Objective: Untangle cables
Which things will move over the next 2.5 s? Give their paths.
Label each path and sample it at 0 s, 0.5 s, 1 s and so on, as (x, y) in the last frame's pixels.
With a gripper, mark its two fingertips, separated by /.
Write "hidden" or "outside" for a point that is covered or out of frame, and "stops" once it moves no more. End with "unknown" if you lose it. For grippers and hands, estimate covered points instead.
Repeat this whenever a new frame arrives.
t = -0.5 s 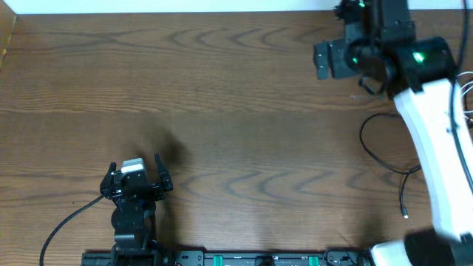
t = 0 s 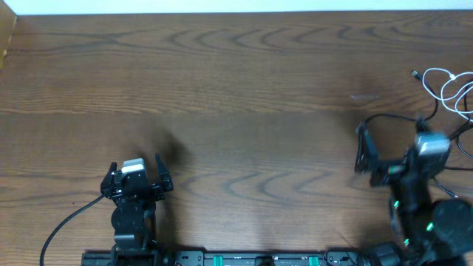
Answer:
robot's right gripper: (360, 130)/(411, 123) (363, 148)/(411, 143) (356, 150)/(401, 145) stops

